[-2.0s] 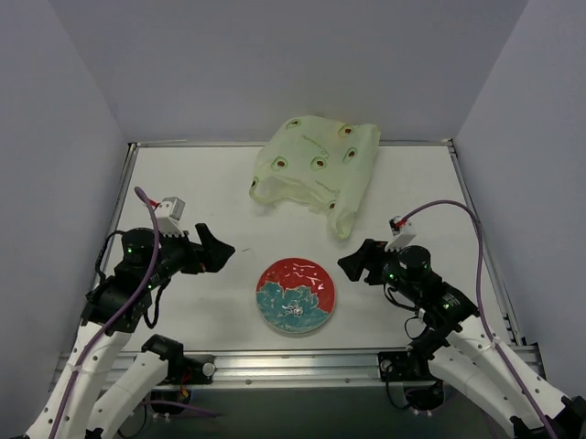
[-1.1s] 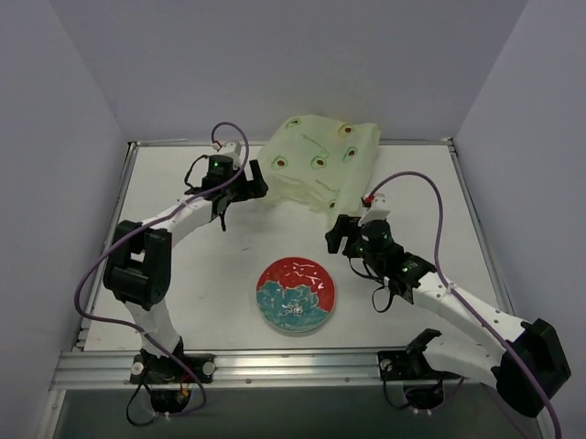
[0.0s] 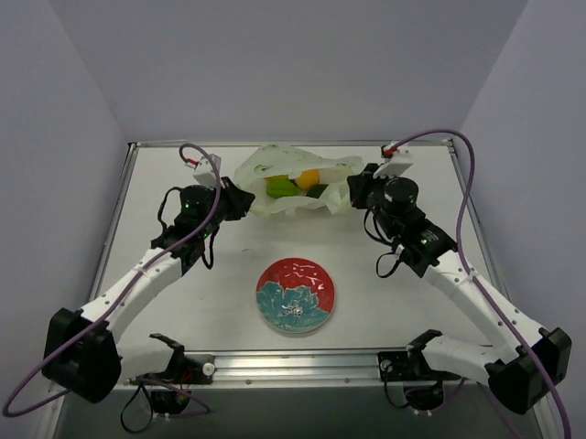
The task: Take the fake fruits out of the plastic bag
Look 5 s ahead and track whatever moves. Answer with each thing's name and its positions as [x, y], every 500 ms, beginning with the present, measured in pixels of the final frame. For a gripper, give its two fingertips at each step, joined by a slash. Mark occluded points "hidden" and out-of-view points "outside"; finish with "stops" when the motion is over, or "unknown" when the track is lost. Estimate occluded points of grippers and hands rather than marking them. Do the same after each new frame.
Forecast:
pale green plastic bag: [298, 180] [301, 195] [301, 192] [307, 190] [309, 191] [309, 191] [324, 192] [309, 197] [314, 200] stops
dark green avocado: [317, 192] hidden hidden hidden hidden hidden [316, 205] [317, 207] [314, 208] stops
light green starfruit: [283, 188] hidden hidden hidden hidden [285, 208] [296, 212] hidden [297, 210] [299, 212] hidden
orange peach: [307, 177] hidden hidden hidden hidden hidden [294, 197] [291, 186] stops
yellow fruit: [277, 178] hidden hidden hidden hidden hidden [279, 205] hidden hidden hidden hidden
robot's left gripper: [254, 195]/[254, 195] [256, 223]/[256, 223] [267, 220]/[267, 220] [280, 218]/[280, 218] [284, 219]/[284, 219] [280, 221]/[280, 221] [277, 210]/[277, 210] [253, 214]/[253, 214] [249, 217]/[262, 214] [266, 257]/[268, 257] [291, 234]/[305, 234]
robot's right gripper: [348, 177]/[348, 177] [361, 199]/[361, 199] [356, 194]/[380, 200] [324, 217]/[349, 220] [298, 212]/[323, 218] [308, 202]/[308, 202] [334, 217]/[334, 217] [327, 228]/[327, 228] [319, 236]/[320, 236] [322, 232]/[322, 232] [325, 225]/[325, 225]

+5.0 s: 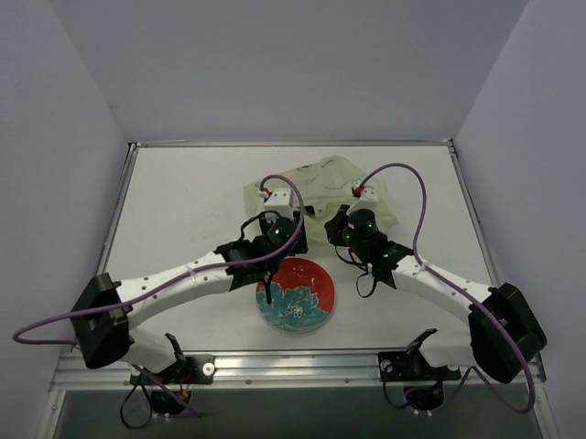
pale green plastic bag: [319, 199] [317, 198] [312, 195] [305, 194] [300, 201] [296, 210] [298, 210] [305, 203] [312, 202] [307, 207] [305, 208]
dark green avocado: [311, 209] [311, 209] [313, 202] [315, 194] [316, 201] [316, 213] [314, 212] [314, 211] [315, 210] [314, 211] hidden
light green starfruit: hidden hidden hidden [296, 204] [294, 211] [291, 221] stops
orange peach: [292, 185] hidden [289, 189] [286, 181] [288, 184] [292, 191] [294, 198] stops
robot's left gripper: [291, 234]/[305, 234] [274, 220]/[301, 217] [275, 216]/[276, 216] [267, 232]/[267, 232] [267, 229]/[267, 229] [259, 253]/[259, 253] [265, 237]/[277, 238] [286, 220]/[299, 223] [280, 220]/[294, 222] [270, 251]/[283, 253] [273, 246]/[285, 247]
robot's right gripper: [325, 225]/[325, 225] [319, 214]/[319, 214] [316, 187]/[316, 187] [324, 179]/[324, 179] [325, 201]/[325, 201] [326, 219]/[327, 219] [319, 201]/[325, 201] [312, 179]/[315, 179] [307, 192]/[324, 192] [302, 211]/[325, 209] [299, 214]/[324, 212]

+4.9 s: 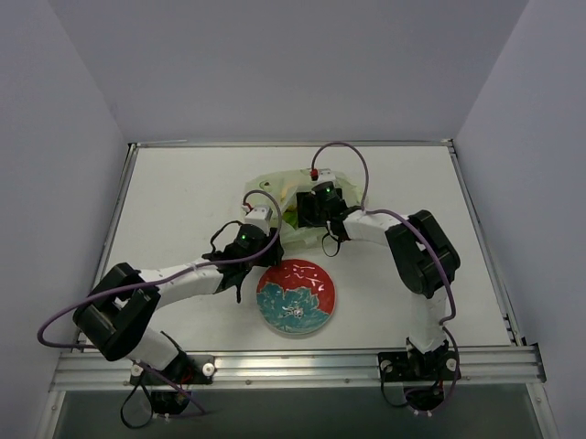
robot's left gripper: [272, 249]/[284, 250] [265, 245]/[286, 248] [248, 239]/[274, 242] [247, 239]/[271, 241] [257, 239]/[258, 239] stops
robot's right gripper: [300, 217]/[322, 214] [305, 210]/[322, 209] [308, 214]/[326, 213] [301, 226]/[318, 223] [283, 287]/[299, 279] [281, 261]/[294, 256] [286, 221]/[290, 220] [272, 220]/[298, 221] [271, 219]/[298, 222] [280, 210]/[300, 214] [277, 217]/[299, 222]

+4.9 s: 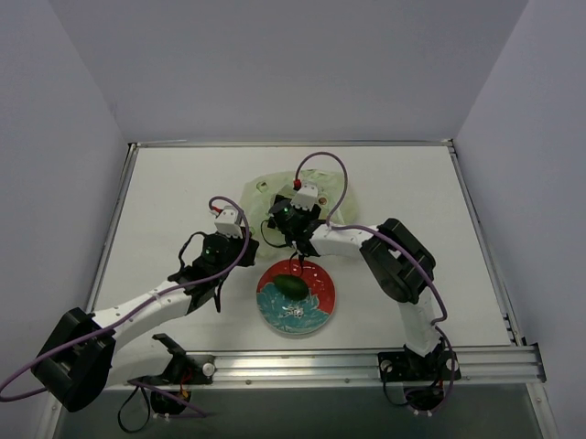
pale green plastic bag: [298, 210] [299, 210] [299, 211] [300, 211] [301, 212] [302, 212] [302, 212] [300, 212] [295, 204] [290, 201] [284, 198]
dark green avocado: [290, 286] [289, 287] [289, 287] [289, 287] [289, 287] [284, 288] [276, 290] [281, 296] stops
light green starfruit: hidden hidden hidden [289, 237] [305, 262] [313, 284] [309, 291] stops
yellow fruit: hidden hidden hidden [277, 215] [277, 215] [277, 215] [277, 215] [277, 213] [274, 213] [272, 212] [267, 210]
robot's right gripper: [277, 216]/[298, 221] [276, 225]/[291, 229] [281, 217]/[295, 218] [279, 224]/[295, 222] [303, 272]/[318, 268] [309, 294]/[324, 290] [307, 269]/[320, 266] [292, 221]/[318, 218] [284, 199]/[311, 195] [269, 199]/[294, 193] [259, 183]/[284, 180]

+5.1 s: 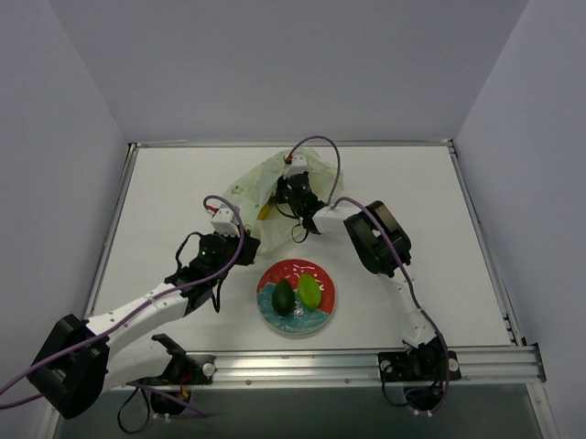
pale green plastic bag: [283, 197] [287, 197] [290, 196] [290, 198] [290, 198] [290, 198] [290, 198] [289, 199] [278, 203] [261, 199] [259, 199]
dark green avocado: [284, 297] [284, 297] [284, 297] [284, 297] [284, 297] [282, 293] [276, 284] stops
orange peach: hidden [286, 199] [284, 213] [287, 299] [298, 317] [290, 313] [284, 304] [287, 303] stops
yellow fruit: [265, 209] [268, 211] [266, 213] [266, 212] [266, 212] [266, 212] [266, 212] [265, 212] [256, 211] [247, 208] [251, 190]
robot's left gripper: [260, 240]/[260, 240] [259, 239]/[259, 239] [256, 236]/[256, 236] [255, 236]/[255, 236] [255, 237]/[255, 237] [255, 237]/[255, 237] [255, 237]/[255, 237] [253, 236]/[253, 236] [235, 241]/[235, 241] stops
robot's right gripper: [259, 185]/[282, 182] [272, 197]/[290, 195] [271, 222]/[290, 216] [277, 313]/[295, 300] [288, 332]/[309, 320] [280, 326]/[301, 315] [267, 320]/[298, 306] [303, 243]/[303, 243] [261, 209]/[262, 208] [231, 210]/[257, 208] [244, 208]/[246, 208]

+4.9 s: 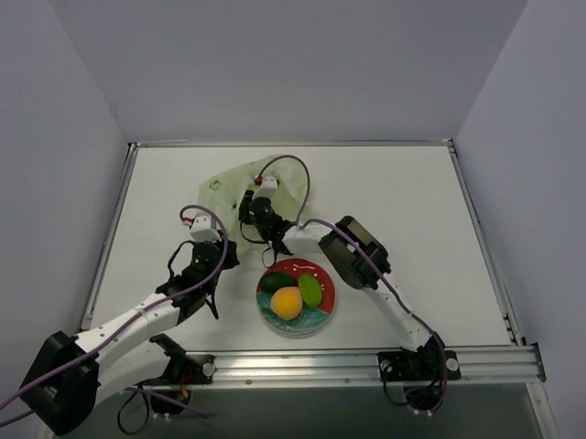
pale green plastic bag: [255, 198] [278, 205] [283, 207] [283, 208] [283, 209] [283, 209] [287, 208] [296, 204] [301, 204] [299, 207] [293, 208]
orange peach: [287, 303] [300, 314] stops
robot's left gripper: [236, 242]/[236, 242] [242, 245]/[242, 245] [236, 238]/[255, 235] [199, 197]/[217, 184] [207, 216]/[217, 197] [219, 202]/[223, 189] [225, 187]/[225, 184] [239, 177]/[239, 177] [249, 167]/[249, 167] [247, 176]/[248, 175] [234, 200]/[242, 183]
robot's right gripper: [238, 204]/[242, 204] [278, 217]/[279, 217] [291, 216]/[293, 216] [292, 213]/[294, 213] [289, 213]/[291, 212] [282, 218]/[285, 217] [281, 219]/[284, 218] [278, 217]/[287, 216] [283, 214]/[304, 215] [285, 204]/[310, 212] [289, 210]/[299, 214]

